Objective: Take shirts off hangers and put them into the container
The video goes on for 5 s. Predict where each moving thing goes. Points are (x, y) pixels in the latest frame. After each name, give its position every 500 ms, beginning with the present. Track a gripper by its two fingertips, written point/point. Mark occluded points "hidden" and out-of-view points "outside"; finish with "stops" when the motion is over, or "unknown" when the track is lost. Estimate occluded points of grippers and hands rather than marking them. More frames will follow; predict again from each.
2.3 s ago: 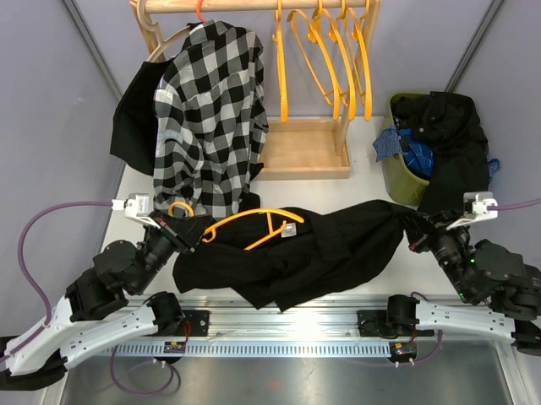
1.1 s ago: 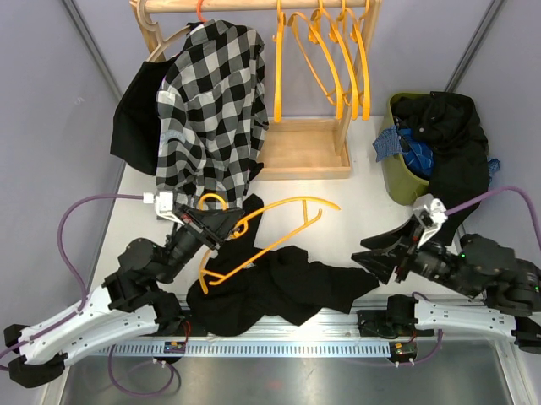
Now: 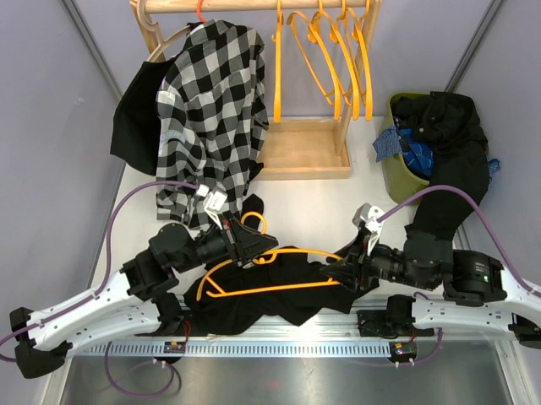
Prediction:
yellow plastic hanger: (264, 267) (285, 240) (273, 158) (243, 71) (252, 59) (255, 53) (266, 56) (269, 49) (270, 53) (272, 57) (271, 59)
robot's left gripper: (277, 240)/(278, 240) (253, 226)/(269, 238) (214, 247)/(236, 249) (206, 253)/(228, 254) (202, 254)/(221, 255) (202, 253)/(221, 255) (205, 252)/(225, 253) (208, 251)/(228, 252) (205, 253)/(225, 254) stops
robot's right gripper: (320, 268)/(325, 258) (331, 258)/(333, 255) (338, 176)/(342, 174) (257, 114)/(262, 113) (284, 61)/(289, 61) (267, 106)/(271, 105) (273, 113)/(277, 112) (276, 78)/(281, 77) (281, 88)/(285, 88) (264, 143)/(296, 133) (271, 255)/(299, 241)

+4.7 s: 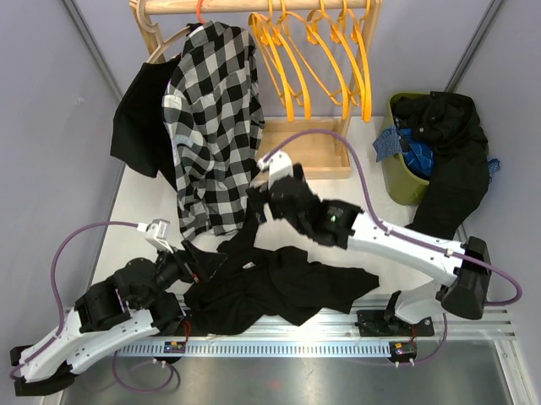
black long-sleeved shirt: (269, 283) (269, 283) (258, 282) (261, 281) (265, 281) (303, 275) (366, 251) (410, 200) (446, 141) (478, 103) (466, 105)
robot's left gripper: (204, 253)/(225, 254) (200, 254)/(221, 255) (191, 254)/(210, 254) (191, 254)/(210, 255) (188, 254)/(206, 254) (189, 254)/(207, 254) (197, 252)/(217, 252) (206, 247)/(226, 249) stops
robot's right gripper: (258, 202)/(287, 187) (261, 286)/(287, 272) (227, 294)/(253, 281) (199, 295)/(225, 282) (215, 277)/(215, 277) (296, 262)/(296, 262) (385, 191)/(385, 191) (462, 151)/(462, 151) outside outside (476, 65)/(476, 65)

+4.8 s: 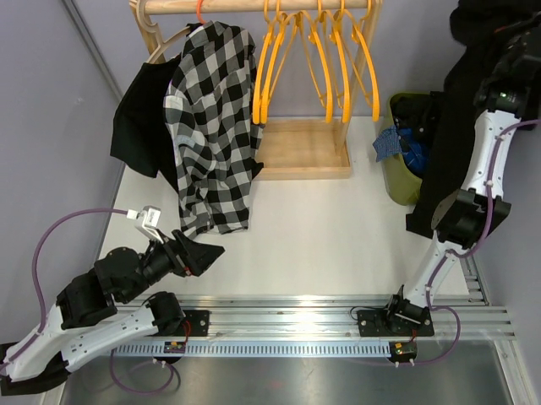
black long-sleeved shirt: (478, 89) (442, 139) (440, 142) stops
robot's left gripper: (204, 245)/(223, 247) (211, 245)/(230, 247) (206, 247)/(222, 250) (200, 250)/(213, 253) (192, 251)/(205, 255) (191, 251)/(205, 256) (200, 246)/(215, 252) (203, 244)/(219, 249) (200, 244)/(215, 250) (199, 245)/(214, 250) (191, 247)/(206, 253)
robot's right gripper: (522, 8)/(522, 8) (444, 129)/(444, 129) (439, 163)/(439, 163) (430, 152)/(449, 173) (419, 135)/(447, 149) (370, 173)/(380, 151) (388, 232)/(380, 182) (412, 297)/(390, 226) (404, 111)/(430, 116) (297, 181)/(321, 169) (203, 200)/(225, 175)

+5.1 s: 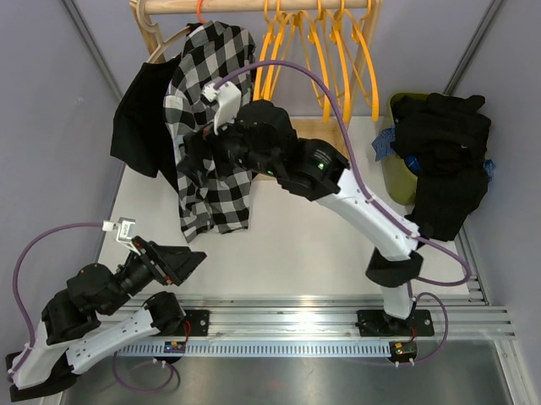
black-and-white checkered shirt: (214, 128) (214, 128) (214, 128) (215, 128) (218, 127) (221, 126) (226, 125) (238, 125) (250, 125) (254, 128) (255, 131)
orange plastic hanger: (205, 52) (205, 52) (205, 52) (206, 52) (209, 52) (211, 51) (217, 51) (228, 52) (240, 54) stops
robot's left gripper: (189, 248)/(204, 252) (181, 245)/(191, 246) (169, 180)/(169, 180) (163, 108)/(163, 108) (161, 76)/(161, 76) (147, 68)/(147, 68) (213, 77)/(213, 77) (266, 61)/(266, 61) (274, 80)/(274, 80) (213, 120)/(219, 120) (182, 187)/(209, 193)
robot's right gripper: (181, 167)/(209, 145) (196, 133)/(196, 133) (210, 164)/(210, 164) (236, 180)/(236, 180) (253, 185)/(253, 185) (255, 191)/(255, 191) (258, 198)/(258, 198) (260, 200)/(260, 200) (276, 195)/(276, 195) (248, 163)/(264, 152) (246, 105)/(278, 91)

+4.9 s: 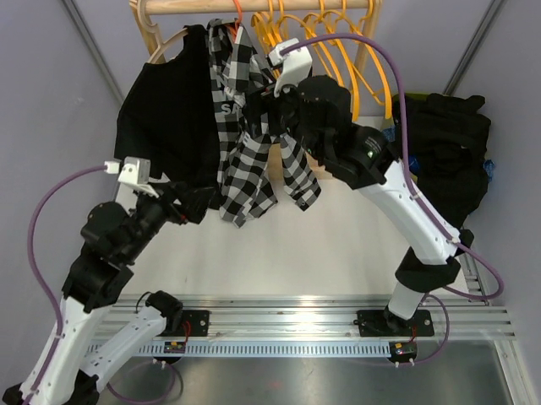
yellow plastic hanger: (272, 57) (275, 56) (277, 52) (279, 52) (278, 52) (278, 53) (279, 53) (277, 56) (270, 60) (259, 59) (260, 59)
black-and-white checkered shirt: (255, 131) (255, 131) (255, 131) (255, 131) (250, 126) (247, 126) (236, 116) (246, 153) (275, 226) (277, 239) (277, 241)
orange plastic hanger: (239, 54) (239, 54) (239, 54) (239, 54) (236, 51) (236, 53) (232, 41) (244, 92) (267, 191) (264, 217) (269, 217)
robot's left gripper: (187, 182)/(213, 187) (178, 215)/(203, 220) (180, 226)/(205, 230) (180, 228)/(204, 232) (178, 230)/(201, 234) (182, 234)/(205, 237) (183, 235)/(205, 238) (182, 234)/(203, 239) (201, 219)/(217, 228) (249, 197)/(268, 212) (272, 192)/(299, 217)
robot's right gripper: (244, 110)/(277, 95) (240, 102)/(268, 89) (247, 92)/(274, 79) (255, 88)/(280, 77) (257, 98)/(260, 97) (256, 99)/(258, 98) (253, 78)/(255, 76) (285, 161)/(287, 159) (309, 242)/(311, 240) (307, 258)/(309, 257) (311, 261)/(312, 259)

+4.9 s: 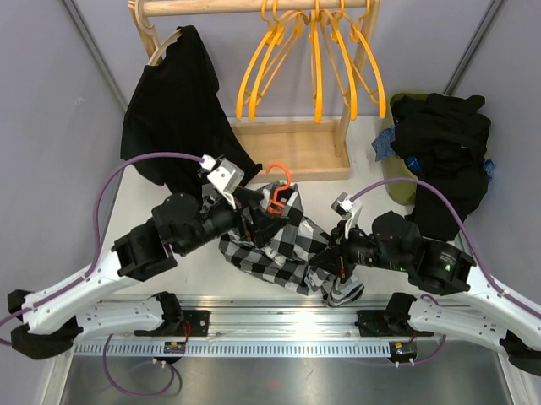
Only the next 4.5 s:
yellow plastic hanger: (260, 59) (260, 59) (260, 60) (264, 61) (265, 61) (267, 61) (269, 61) stops
black-and-white checkered shirt: (277, 241) (276, 241) (276, 241) (278, 242) (278, 245) (275, 249) (272, 253) (271, 259) (271, 267) (272, 275)
orange plastic hanger: (269, 217) (269, 217) (269, 219) (269, 220) (263, 218) (252, 219) (242, 219) (241, 224) (248, 233) (256, 242)
robot's left gripper: (265, 196)/(289, 217) (265, 180)/(298, 200) (285, 184)/(313, 201) (296, 196)/(298, 197) (281, 162)/(284, 163) (221, 152)/(223, 153) (215, 171)/(218, 171) (224, 185)/(225, 186) (250, 181)/(250, 182) (262, 201)/(264, 202)
robot's right gripper: (310, 260)/(312, 259) (312, 261)/(314, 260) (313, 262)/(315, 261) (320, 267)/(321, 265) (319, 251)/(320, 249) (364, 235)/(364, 235) (356, 231)/(356, 231) (339, 232)/(339, 232) (320, 248)/(320, 248) (334, 228)/(359, 220)

